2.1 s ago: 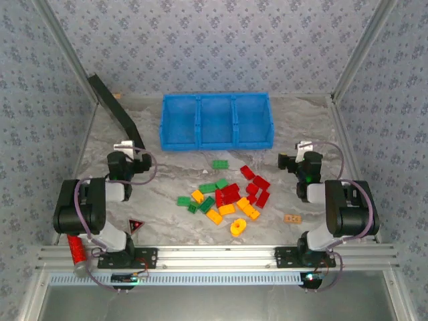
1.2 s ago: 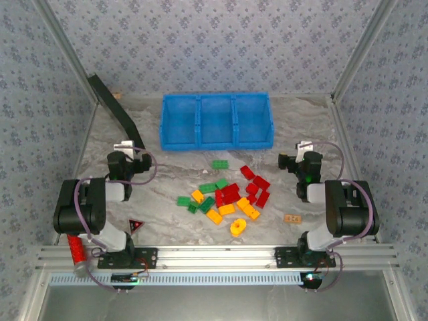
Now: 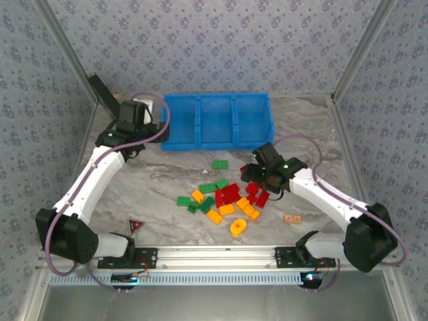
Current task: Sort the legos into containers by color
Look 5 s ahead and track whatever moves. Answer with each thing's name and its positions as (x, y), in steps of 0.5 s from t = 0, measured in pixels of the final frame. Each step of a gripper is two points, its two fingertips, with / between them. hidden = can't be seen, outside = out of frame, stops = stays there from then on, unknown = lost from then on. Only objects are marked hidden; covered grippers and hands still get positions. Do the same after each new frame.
square red lego brick: (252, 189) (252, 189) (251, 189) (250, 186) hidden hidden (252, 130) stops
robot's left gripper: (140, 126)/(163, 128) (142, 134)/(167, 137) (142, 135)/(167, 139) (140, 136)/(166, 141) (150, 155)/(174, 158) (190, 169)/(212, 172) (207, 162)/(228, 164) (210, 161)/(231, 163) (211, 164)/(229, 166) (214, 164)/(227, 165) (217, 138)/(231, 140)
robot's right gripper: (247, 177)/(267, 184) (245, 183)/(261, 189) (246, 185)/(259, 190) (246, 183)/(255, 186) (244, 152)/(254, 153) (251, 124)/(259, 124) (250, 124)/(258, 125) (247, 123)/(259, 124) (251, 123)/(264, 124) (264, 163)/(279, 164) (249, 177)/(264, 173)

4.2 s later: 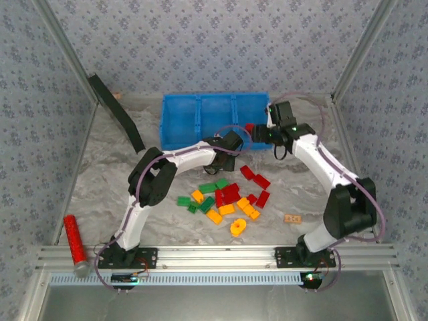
long red lego brick: (247, 173) (247, 173) (247, 173) (247, 173) (247, 173) hidden hidden hidden hidden (251, 127) (252, 133)
robot's left gripper: (213, 164)/(228, 166) (214, 160)/(227, 162) (210, 127)/(224, 128) (211, 122)/(225, 123) (211, 130)/(223, 131) (208, 131)/(224, 131) (210, 124)/(226, 124) (209, 121)/(221, 120) (199, 169)/(214, 174) (208, 180)/(222, 187) (215, 178)/(228, 186)
robot's right gripper: (257, 134)/(271, 135) (259, 172)/(274, 171) (243, 175)/(258, 169) (238, 174)/(251, 167) (236, 173)/(249, 167) (241, 174)/(249, 171) (243, 173)/(250, 171) (254, 137)/(261, 136) (247, 119)/(254, 118) (249, 123)/(257, 122) (249, 127)/(258, 127)

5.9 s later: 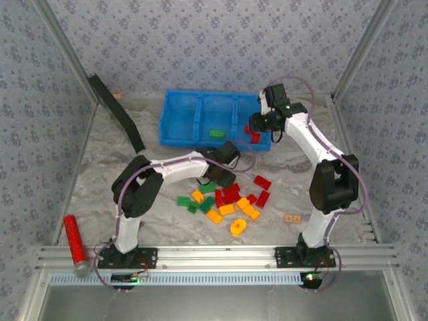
long red lego brick: (262, 183) (262, 183) (262, 183) (262, 183) (262, 183) (262, 183) (262, 184) (263, 184) (261, 176) (259, 161) (253, 139)
robot's left gripper: (215, 174)/(228, 181) (215, 177)/(224, 182) (212, 170)/(219, 173) (217, 118)/(224, 119) (214, 121)/(221, 121) (212, 131)/(219, 131) (213, 132)/(221, 132) (212, 132)/(225, 132) (215, 121)/(228, 121) (191, 130)/(207, 133) (181, 177)/(196, 184)
robot's right gripper: (253, 125)/(264, 125) (259, 127)/(270, 127) (264, 166)/(280, 169) (256, 172)/(273, 172) (253, 178)/(270, 176) (253, 181)/(270, 179) (255, 182)/(269, 179) (256, 185)/(268, 183) (258, 188)/(266, 186) (257, 175)/(264, 174) (248, 134)/(254, 133)

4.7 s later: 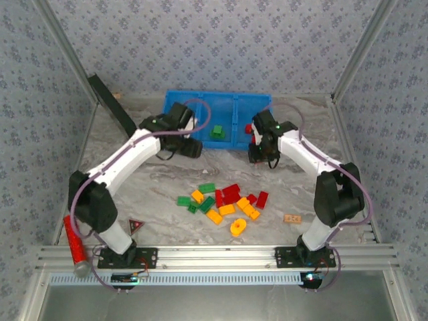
long red lego brick: (258, 156) (250, 128) (251, 130) (244, 136) stops
yellow lego brick: (197, 196) (197, 196) hidden hidden hidden hidden hidden hidden hidden (181, 136) (181, 136)
robot's left gripper: (181, 148)/(197, 152) (185, 181)/(199, 189) (189, 187)/(202, 196) (190, 190)/(204, 199) (193, 194)/(203, 200) (193, 193)/(201, 198) (179, 152)/(188, 153) (176, 127)/(185, 128) (175, 129)/(184, 130) (175, 135)/(186, 136) (175, 128)/(189, 128)
robot's right gripper: (254, 160)/(260, 159) (246, 130)/(252, 129) (247, 129)/(254, 129) (246, 130)/(256, 130) (249, 131)/(260, 131) (255, 155)/(269, 156) (261, 188)/(276, 192) (258, 192)/(273, 199) (257, 193)/(270, 200) (259, 197)/(269, 201) (264, 193)/(270, 195)

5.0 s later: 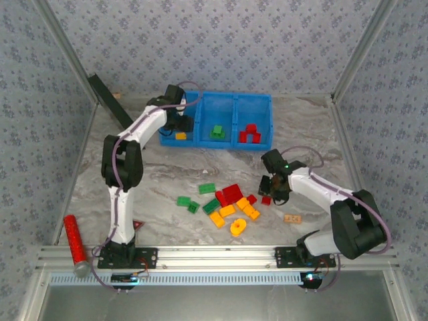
long red lego brick: (267, 197) (262, 143) (259, 132) (256, 132) stops
green lego brick: (183, 201) (183, 201) (183, 201) (183, 201) (184, 197) (187, 183) (190, 170) (202, 145) (213, 132) (217, 132) (219, 134)
robot's left gripper: (175, 128)/(189, 129) (165, 131)/(183, 131) (172, 186)/(190, 188) (175, 195)/(193, 197) (176, 198)/(192, 199) (177, 198)/(187, 199) (185, 175)/(194, 176) (202, 134)/(211, 135) (212, 123)/(221, 124) (213, 126)/(223, 127) (213, 121)/(226, 122)
robot's right gripper: (264, 193)/(270, 196) (264, 143)/(271, 144) (250, 122)/(256, 122) (251, 124)/(260, 124) (250, 126)/(261, 126) (260, 145)/(276, 147) (250, 202)/(269, 199) (245, 213)/(263, 209) (247, 213)/(262, 209) (250, 214)/(260, 212) (251, 216)/(258, 214)

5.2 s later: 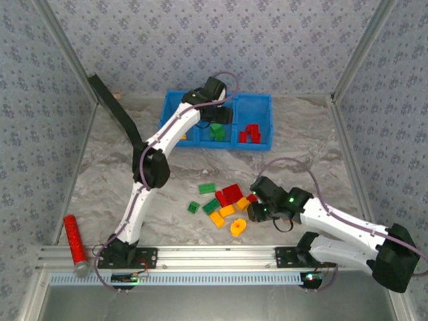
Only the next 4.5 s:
robot's left gripper: (214, 118)/(228, 119) (175, 107)/(191, 108) (147, 174)/(164, 173) (156, 204)/(173, 202) (166, 206)/(182, 206) (170, 208)/(188, 210) (180, 201)/(197, 207) (184, 203)/(199, 209) (187, 205)/(197, 209) (193, 194)/(200, 196)
robot's right gripper: (252, 213)/(259, 212) (227, 152)/(234, 150) (188, 107)/(194, 104) (176, 125)/(181, 120) (174, 134)/(177, 128) (174, 134)/(180, 125) (178, 126)/(187, 113) (192, 122)/(205, 108) (234, 139)/(251, 130) (258, 197)/(274, 200)

